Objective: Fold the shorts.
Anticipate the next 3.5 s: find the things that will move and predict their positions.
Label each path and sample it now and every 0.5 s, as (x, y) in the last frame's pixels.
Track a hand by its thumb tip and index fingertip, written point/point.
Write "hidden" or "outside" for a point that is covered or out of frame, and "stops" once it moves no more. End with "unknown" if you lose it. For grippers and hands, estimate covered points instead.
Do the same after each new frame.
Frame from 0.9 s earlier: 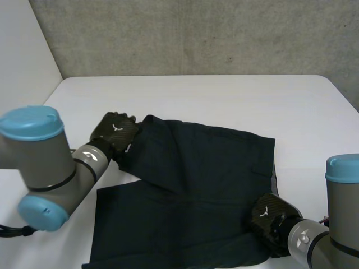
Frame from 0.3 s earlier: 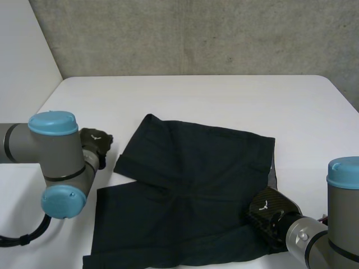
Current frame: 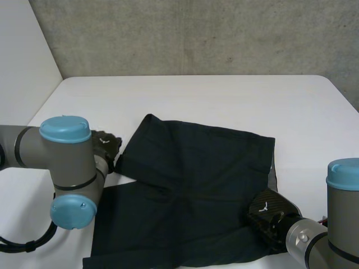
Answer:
dark green shorts: (184, 197) (184, 197) (182, 197) (182, 196) (190, 187) (195, 174) (200, 161) (204, 150)
left robot hand: (114, 167)/(121, 147) (122, 170)/(129, 154) (116, 171)/(122, 156) (108, 182)/(117, 154) (119, 230)/(127, 208) (126, 191)/(134, 158) (134, 152)/(142, 108) (140, 121)/(148, 68)
right robot hand: (251, 228)/(246, 215) (251, 228)/(245, 215) (251, 228)/(245, 215) (252, 219)/(246, 206) (254, 206)/(247, 194) (262, 182)/(254, 157) (270, 158)/(260, 121) (277, 139)/(265, 91)

